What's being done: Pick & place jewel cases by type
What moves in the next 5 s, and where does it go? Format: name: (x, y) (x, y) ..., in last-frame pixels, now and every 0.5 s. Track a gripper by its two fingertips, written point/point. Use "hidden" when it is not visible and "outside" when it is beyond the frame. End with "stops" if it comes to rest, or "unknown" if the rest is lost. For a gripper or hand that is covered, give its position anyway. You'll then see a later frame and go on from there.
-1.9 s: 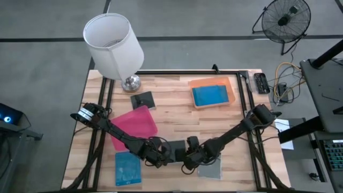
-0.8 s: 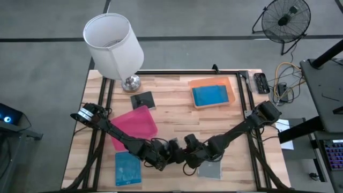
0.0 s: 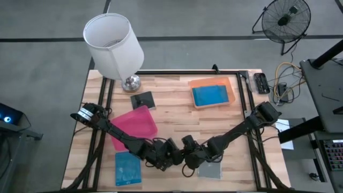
black CD jewel case: (168, 152) (169, 152) (169, 153) (172, 152) (176, 152) (180, 152) (180, 151) (180, 151) (181, 151) (179, 147) (171, 129)
robot's left gripper: (163, 160)/(163, 160) (161, 160)/(161, 160) (161, 160)/(161, 160) (160, 160)/(163, 163) (162, 149)/(164, 153) (161, 142)/(161, 146) (164, 141)/(164, 146) (166, 150)/(166, 155) (166, 152)/(166, 153) (165, 152)/(165, 152) (159, 135)/(159, 136)
robot's right gripper: (171, 154)/(176, 152) (173, 155)/(176, 153) (175, 155)/(175, 154) (177, 155)/(178, 155) (182, 151)/(183, 151) (191, 150)/(191, 149) (194, 148)/(194, 147) (194, 148)/(194, 147) (194, 148)/(194, 147) (199, 144)/(198, 138) (215, 118)/(215, 112)

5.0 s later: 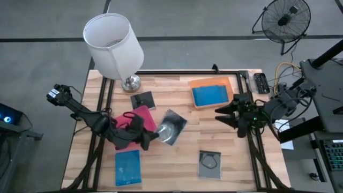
black CD jewel case: (171, 128) (159, 124) (147, 120) (140, 119) (144, 106) (147, 104) (142, 112) (135, 119) (129, 129) (129, 131) (133, 134)
robot's left gripper: (159, 134)/(159, 135) (148, 132)/(148, 132) (138, 125)/(138, 125) (135, 124)/(136, 124) (141, 113)/(141, 113) (145, 114)/(145, 114) (136, 123)/(137, 123) (127, 126)/(127, 126) (119, 133)/(119, 133) (118, 132)/(118, 132) (122, 135)/(122, 135)
robot's right gripper: (215, 118)/(215, 112) (212, 123)/(212, 117) (210, 128)/(210, 122) (209, 127)/(209, 122) (209, 128)/(209, 122) (208, 126)/(209, 120) (208, 124)/(209, 119) (208, 124)/(209, 119) (207, 126)/(207, 120) (201, 131)/(202, 126) (194, 136)/(195, 131)

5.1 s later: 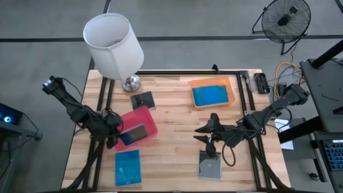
robot's left gripper: (122, 136)/(122, 136) (123, 136)/(123, 136) (123, 134)/(124, 135) (123, 132)/(125, 135) (123, 129)/(125, 136) (121, 119)/(123, 127) (122, 116)/(125, 124) (135, 123)/(137, 131) (154, 136)/(156, 145) (172, 140)/(175, 150) (178, 134)/(181, 144)
robot's right gripper: (194, 136)/(195, 132) (194, 138)/(195, 133) (194, 139)/(194, 134) (194, 139)/(194, 134) (194, 138)/(195, 134) (194, 138)/(195, 134) (194, 133)/(195, 129) (196, 144)/(197, 140) (204, 155)/(205, 152) (214, 165)/(215, 162) (222, 173)/(223, 170)

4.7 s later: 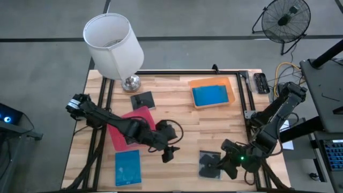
gray CD jewel case: (210, 165) (210, 165) (210, 165) (210, 165) (210, 165) (209, 165) (206, 161) (203, 157) (199, 155) (196, 153) (192, 152)
robot's right gripper: (217, 168)/(218, 165) (222, 182)/(223, 179) (216, 191)/(217, 188) (218, 188)/(219, 186) (218, 188)/(218, 188) (217, 182)/(217, 182) (219, 175)/(219, 175) (216, 164)/(216, 164) (211, 151)/(211, 151) (206, 143)/(206, 143) (204, 144)/(205, 143)

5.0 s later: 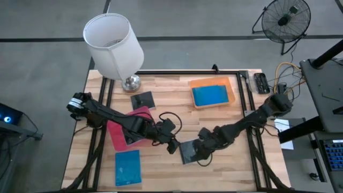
robot's left gripper: (175, 137)/(180, 144) (175, 142)/(181, 143) (174, 141)/(180, 140) (174, 148)/(181, 147) (179, 154)/(184, 151) (176, 156)/(183, 154) (176, 155)/(182, 153) (178, 152)/(184, 150) (181, 151)/(187, 149) (183, 151)/(189, 150) (180, 153)/(186, 152)
robot's right gripper: (204, 144)/(205, 143) (206, 147)/(210, 143) (208, 147)/(213, 144) (214, 145)/(214, 145) (214, 145)/(214, 145) (211, 147)/(211, 147) (206, 152)/(206, 152) stops

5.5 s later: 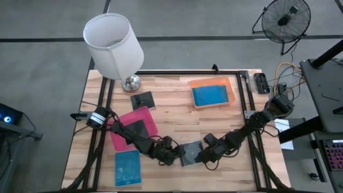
robot's left gripper: (179, 154)/(185, 152) (183, 153)/(190, 152) (184, 152)/(190, 151) (186, 156)/(192, 156) (193, 157)/(199, 156) (192, 157)/(197, 157) (184, 155)/(191, 156) (180, 155)/(187, 155) (176, 158)/(183, 156) (177, 158)/(183, 156) (179, 155)/(185, 153)

